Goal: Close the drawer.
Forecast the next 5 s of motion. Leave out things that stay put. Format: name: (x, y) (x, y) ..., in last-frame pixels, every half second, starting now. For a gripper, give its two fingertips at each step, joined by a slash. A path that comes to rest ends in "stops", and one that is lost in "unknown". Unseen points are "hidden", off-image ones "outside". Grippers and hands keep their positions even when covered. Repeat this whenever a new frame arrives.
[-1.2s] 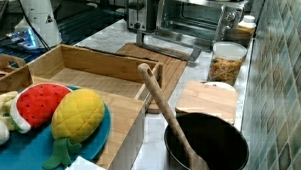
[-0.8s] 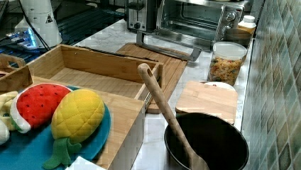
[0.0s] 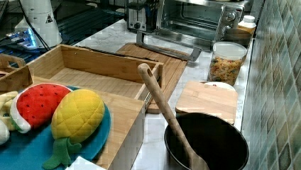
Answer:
wooden drawer with black handle: (96, 77) (96, 77) (96, 77) (96, 77) (96, 77) (89, 83) (78, 93) (68, 102) (60, 110) stops
black robot gripper: (148, 30)/(150, 31) (144, 38)/(147, 38) (139, 45)/(143, 46) (135, 53)/(139, 54) (129, 57)/(132, 58) (120, 64)/(123, 65) (111, 73)/(114, 74) (101, 83)/(105, 83) (92, 93)/(96, 93) stops

